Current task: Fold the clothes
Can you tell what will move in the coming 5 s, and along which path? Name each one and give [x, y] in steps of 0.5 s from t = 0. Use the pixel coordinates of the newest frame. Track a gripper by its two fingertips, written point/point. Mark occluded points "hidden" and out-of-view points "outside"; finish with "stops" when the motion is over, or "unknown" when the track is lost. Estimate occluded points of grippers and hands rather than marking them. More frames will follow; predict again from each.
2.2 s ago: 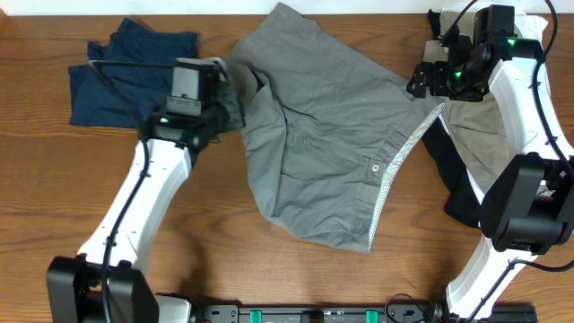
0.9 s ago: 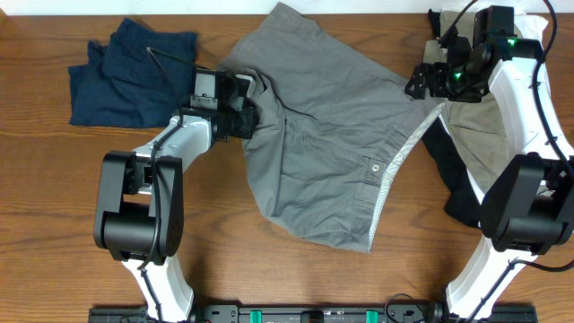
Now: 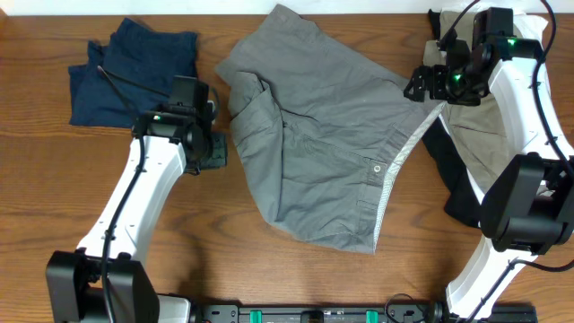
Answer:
grey shorts: [324, 132] [324, 132] [325, 132] [326, 132] [324, 133] [318, 136] [311, 140] [310, 140] [310, 140] [309, 137] [308, 133]
robot's left gripper: [211, 155]/[218, 154] [220, 128]/[241, 128] [237, 125]/[251, 127] [248, 126]/[251, 127] [238, 134]/[239, 134] [205, 157]/[206, 157] [179, 182]/[180, 182] [167, 175]/[167, 175] [166, 171]/[167, 171] stops
robot's right gripper: [406, 93]/[443, 97] [403, 93]/[440, 97] [403, 94]/[440, 97] [403, 94]/[440, 97] [403, 94]/[440, 97] [400, 107]/[437, 111] [375, 124]/[415, 123] [356, 183]/[400, 184] [345, 233]/[370, 235] [357, 238]/[378, 242] [370, 244]/[370, 244]

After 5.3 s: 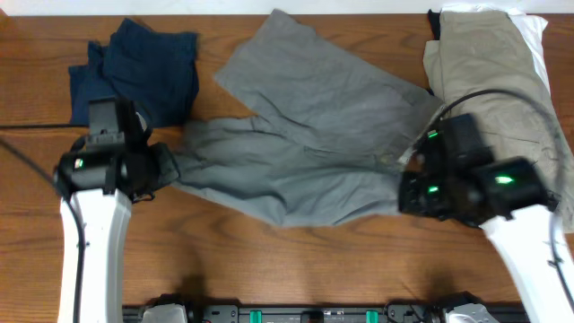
grey shorts: [307, 131] [306, 138] [305, 145] [311, 149] [314, 148] [312, 146] [312, 146] [312, 146] [312, 146] [301, 139] [295, 135]
robot's left gripper: [163, 168]/[164, 168] [150, 183]/[151, 182] [149, 159]/[150, 158] [194, 102]/[195, 102] [212, 90]/[213, 90] [200, 90]/[237, 82] [185, 118]/[226, 114] [190, 126]/[229, 123] [181, 127]/[220, 122] [180, 129]/[219, 124] [168, 146]/[204, 135]
robot's right gripper: [398, 202]/[398, 202] [443, 202]/[443, 202] [445, 181]/[445, 181] [445, 141]/[445, 141] [433, 126]/[433, 126] [414, 119]/[442, 122] [410, 144]/[451, 150] [421, 161]/[422, 161] [413, 170]/[413, 170] [399, 134]/[399, 134] [395, 129]/[395, 129]

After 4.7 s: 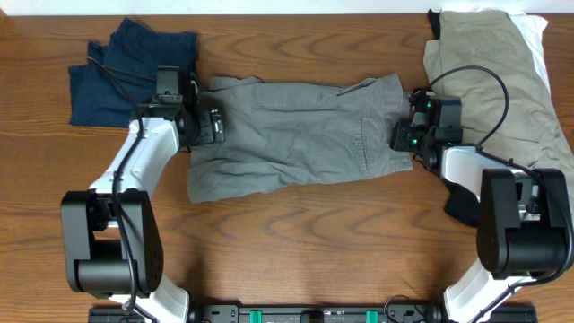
grey shorts: [296, 135] [294, 135] [293, 135] [293, 136] [293, 137] [294, 138] [296, 142] [298, 145] [311, 150] [323, 145] [291, 142]
robot's left gripper: [179, 134]/[218, 129] [172, 148]/[206, 136] [192, 140]/[198, 138] [205, 148]/[206, 148] [200, 149]/[200, 148] [197, 149]/[198, 149] [197, 151]/[198, 150] [197, 151]/[197, 151] [206, 156]/[207, 156] [225, 155]/[226, 154] [226, 152]/[226, 152]
robot's right gripper: [396, 129]/[396, 129] [395, 129]/[396, 129] [388, 129]/[397, 129] [374, 129]/[398, 130] [378, 140]/[412, 144] [384, 136]/[420, 139] [377, 116]/[401, 117] [384, 121]/[384, 122] [416, 138]/[416, 138] [385, 109]/[385, 109] [303, 98]/[303, 98]

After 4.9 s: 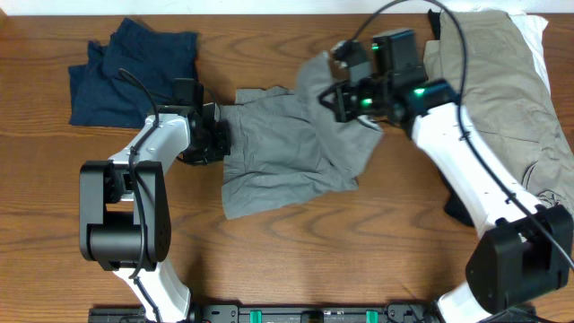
grey shorts: [294, 142] [280, 142] [274, 144] [268, 147] [263, 149] [264, 149] [265, 149] [265, 149] [262, 150] stops
robot's left gripper: [225, 153]/[226, 153] [226, 151]/[226, 151] [209, 156]/[210, 156] [170, 133]/[180, 129] [134, 142]/[144, 135] [177, 136]/[187, 132] [235, 131]/[253, 131] [244, 149]/[256, 149] [230, 165]/[231, 164] [222, 179]/[237, 175] [208, 167]/[239, 158]
robot's right gripper: [318, 98]/[318, 98] [269, 108]/[269, 108] [258, 111]/[258, 111] [241, 119]/[252, 114] [221, 137]/[245, 121] [291, 124]/[318, 116] [337, 105]/[366, 104] [344, 106]/[374, 105] stops

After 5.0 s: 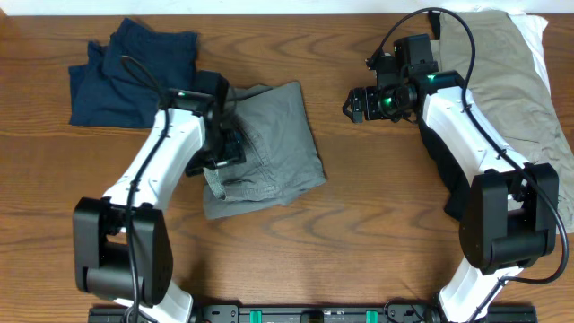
grey shorts: [261, 151] [261, 151] [261, 151] [262, 151] [277, 148] [286, 143] [262, 126] [236, 79] [167, 42] [125, 37] [130, 59]
robot's left gripper: [208, 167]/[239, 158] [194, 153]/[224, 144] [199, 161]/[228, 153] [211, 160]/[238, 153] [238, 154]/[242, 153] [246, 142]/[247, 142] [222, 114]/[223, 114] [215, 63]/[216, 63] [148, 26]/[148, 25] [95, 23]/[95, 22] [119, 55]/[121, 51]

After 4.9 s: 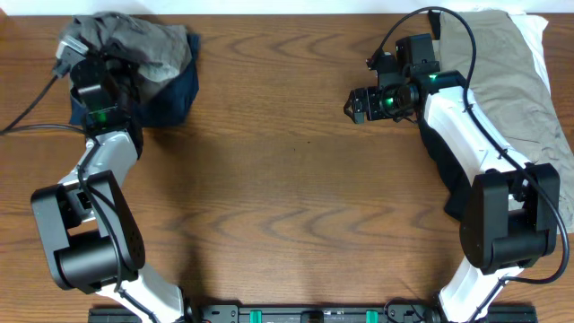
grey shorts: [129, 56] [134, 71] [136, 79] stops
robot's left gripper: [115, 45]/[115, 45] [137, 117]/[147, 100] [114, 123]/[138, 106] [91, 93]/[121, 79] [99, 63]/[135, 57] [123, 80]/[161, 78] [97, 65]/[143, 63] [68, 84]/[121, 68] stops
robot's right gripper: [346, 109]/[378, 105] [346, 109]/[378, 105] [346, 107]/[379, 103] [346, 107]/[380, 102] [346, 107]/[380, 102] [346, 107]/[380, 103] [346, 97]/[382, 92] [368, 64]/[414, 48] [383, 77]/[433, 57] [397, 75]/[453, 56] [409, 152]/[463, 138]

